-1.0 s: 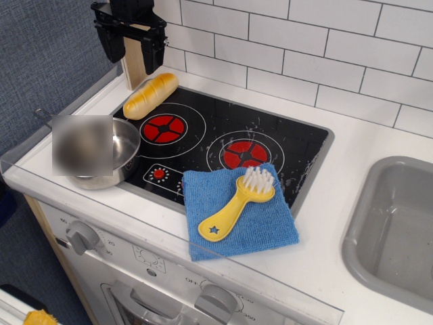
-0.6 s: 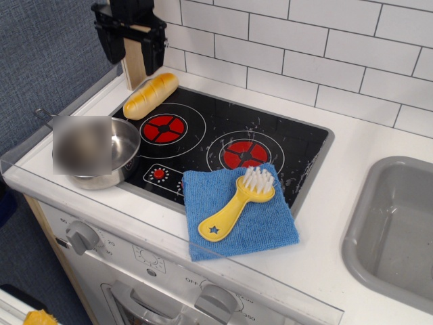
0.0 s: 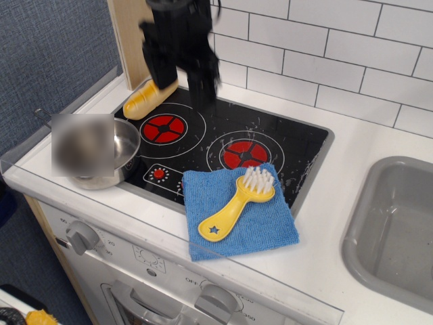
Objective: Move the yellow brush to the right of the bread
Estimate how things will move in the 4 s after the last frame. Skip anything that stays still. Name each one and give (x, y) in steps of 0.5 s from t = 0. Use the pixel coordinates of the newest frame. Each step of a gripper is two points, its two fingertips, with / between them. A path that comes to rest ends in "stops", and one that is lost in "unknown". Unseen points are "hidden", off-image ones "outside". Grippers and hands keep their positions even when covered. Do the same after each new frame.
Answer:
yellow brush with white bristles: (239, 202) (239, 202) (239, 202) (238, 204) (232, 171) (211, 110) (198, 97) (188, 102) (191, 115)
black robot gripper: (164, 87)/(204, 109) (214, 152)/(249, 183) (227, 180)/(262, 213) (229, 191)/(260, 218) (226, 154)/(258, 179) (202, 99)/(235, 116) (189, 87)/(219, 102) (178, 93)/(209, 108) (180, 109)/(212, 125)

